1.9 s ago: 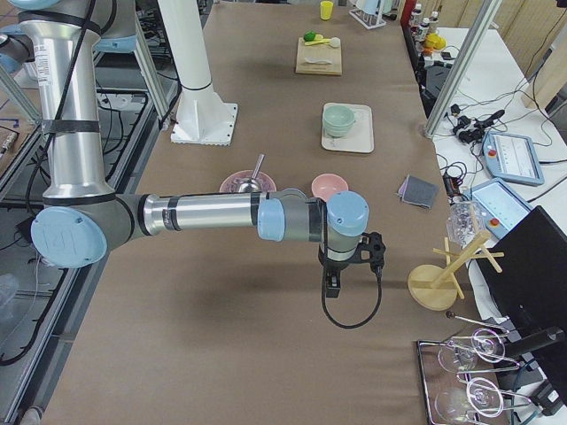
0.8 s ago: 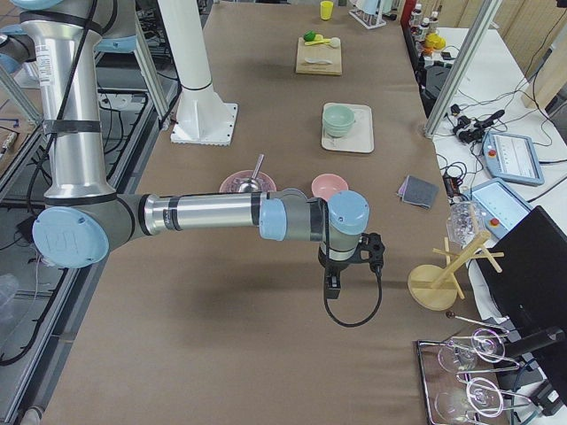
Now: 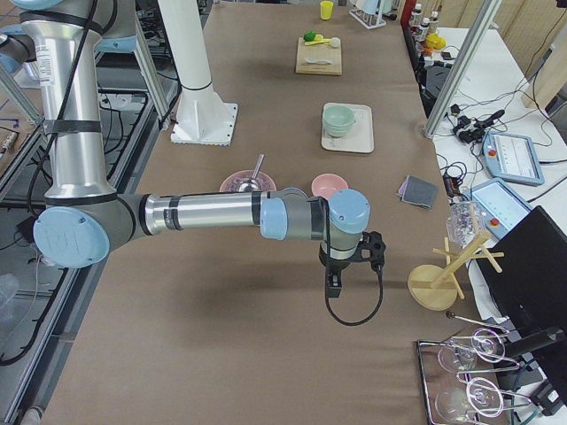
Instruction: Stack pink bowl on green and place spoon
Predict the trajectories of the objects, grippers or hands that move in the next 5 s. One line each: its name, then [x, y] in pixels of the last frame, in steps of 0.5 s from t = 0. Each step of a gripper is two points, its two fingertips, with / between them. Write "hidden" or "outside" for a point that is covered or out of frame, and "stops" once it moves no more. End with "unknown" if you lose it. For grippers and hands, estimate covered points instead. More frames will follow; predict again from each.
robot's left gripper: outside outside outside outside outside/[342, 1] [349, 6]/[346, 14] stops
robot's right gripper: [329, 260]/[330, 291] [329, 260]/[330, 291] [329, 259]/[330, 290] [331, 254]/[332, 285] [338, 243]/[342, 274] [345, 207]/[351, 235] [343, 174]/[346, 198] [337, 186]/[339, 207] [330, 192]/[332, 211] [327, 198]/[329, 207] [331, 202]/[332, 203]

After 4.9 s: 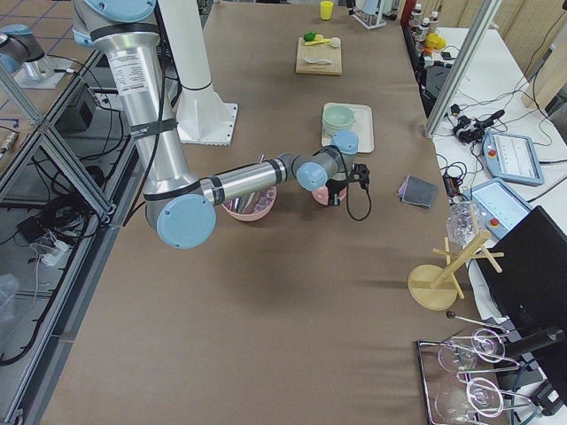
small pink bowl: [330, 189] [340, 173] [350, 157] [357, 145] [357, 144] [358, 144] [359, 141] [361, 137] [362, 126] [348, 109] [344, 106]
white spoon: [317, 61] [317, 61] [317, 61] [317, 61] [317, 61] [317, 61] [319, 58] [321, 51] [329, 47] [338, 46] [340, 49]
robot's left gripper: [352, 7]/[350, 15] [347, 16]/[345, 24] [333, 36]/[332, 44] [325, 49]/[324, 58] [323, 56]/[322, 63] [322, 59]/[321, 64] [321, 61]/[320, 63] [321, 57]/[321, 58] [334, 48]/[334, 49] [342, 49]/[342, 49] [343, 51]/[344, 52]
robot's right gripper: [330, 203]/[330, 204] [344, 187]/[344, 188] [354, 167]/[354, 168] [355, 159]/[355, 161] [355, 158]/[355, 159] [355, 158]/[355, 159] [355, 158]/[355, 159] [356, 157]/[356, 158] [358, 135]/[358, 137] [343, 119]/[343, 120] [341, 116]/[340, 117]

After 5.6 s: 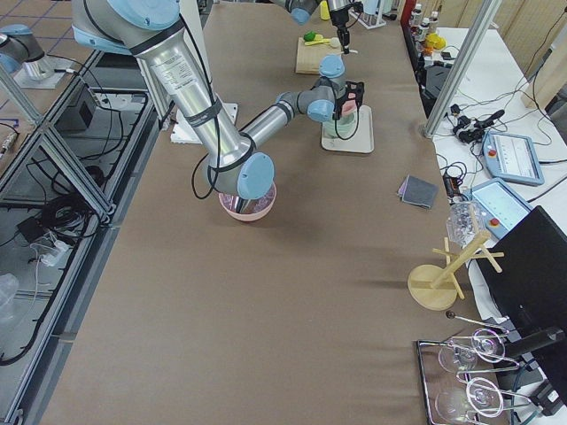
white spoon: [343, 52] [343, 52] [343, 52] [342, 61] [341, 78] [342, 92] [343, 101] [346, 109] stops
robot's left gripper: [345, 54]/[346, 54] [345, 54]/[346, 54] [345, 54]/[346, 54] [346, 54]/[347, 55] [349, 73]/[350, 73] [346, 92]/[347, 92] [348, 100]/[349, 101] [348, 105]/[349, 106] [345, 97]/[349, 102] [347, 64]/[349, 70] [349, 33]/[347, 42]
robot's right gripper: [340, 115]/[340, 116] [340, 118]/[339, 119] [338, 117]/[337, 124] [343, 110]/[341, 128] [355, 114]/[354, 134] [365, 131]/[367, 151] [367, 138]/[370, 158] [368, 138]/[371, 159] [371, 141]/[374, 162] [375, 172]/[383, 194] [374, 207]/[383, 231]

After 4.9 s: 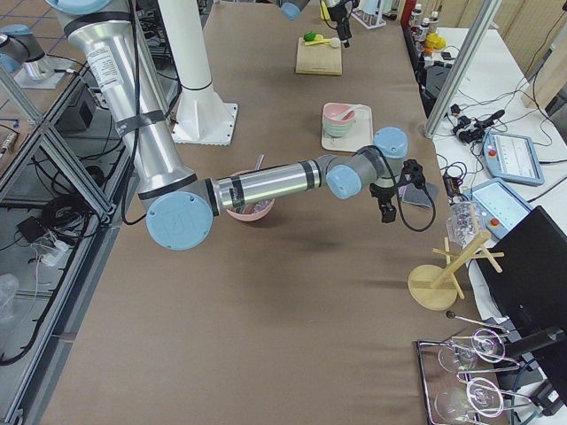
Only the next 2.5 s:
robot's left gripper: [349, 35]/[347, 44] [345, 23]/[342, 32] [336, 2]/[332, 10] outside outside outside
robot's right gripper: [375, 202]/[384, 225] [374, 241]/[382, 268] [361, 275]/[371, 306] [339, 278]/[347, 310] [337, 271]/[342, 303] [337, 268]/[342, 300]

